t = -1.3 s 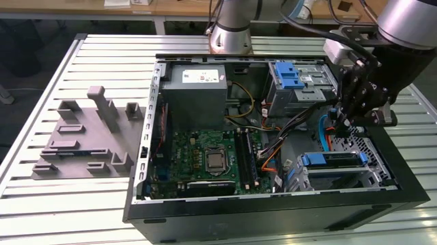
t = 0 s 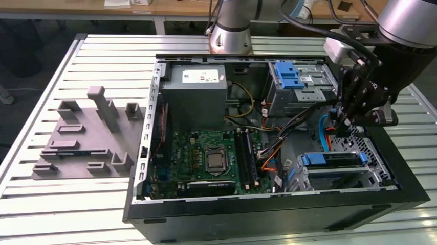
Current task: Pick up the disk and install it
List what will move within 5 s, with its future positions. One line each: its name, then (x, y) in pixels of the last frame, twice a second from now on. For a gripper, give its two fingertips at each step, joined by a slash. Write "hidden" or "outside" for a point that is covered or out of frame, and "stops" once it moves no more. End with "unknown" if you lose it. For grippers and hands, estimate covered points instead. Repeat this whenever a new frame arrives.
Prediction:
gripper: (341, 127)/(341, 127) (340, 127)/(341, 128) (339, 124)/(343, 131) (340, 123)/(344, 132) (341, 122)/(346, 130) (342, 120)/(347, 129) stops

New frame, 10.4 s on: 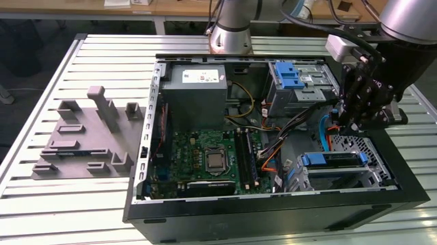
red-wired power cable: (337, 135) (337, 135) (337, 136) (338, 137) (340, 140) (340, 142) (341, 143) stops
gripper: (343, 125)/(348, 133) (344, 127)/(348, 134) (347, 130)/(348, 133) (348, 132)/(350, 135) (350, 138)/(352, 140) (351, 140)/(352, 143) (350, 143)/(352, 146) (350, 148)/(352, 151) stops

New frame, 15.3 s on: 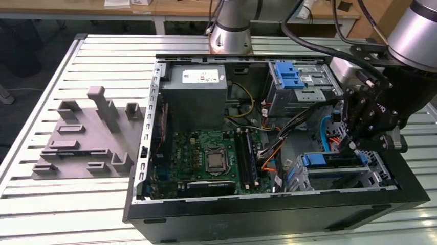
gripper: (345, 150)/(345, 150) (341, 150)/(341, 150) (343, 148)/(343, 148) (346, 142)/(346, 142) (349, 137)/(349, 137) (346, 135)/(347, 135) (341, 133)/(341, 133) (341, 127)/(341, 127) (340, 120)/(341, 120) (339, 117)/(339, 117) (338, 115)/(339, 115)

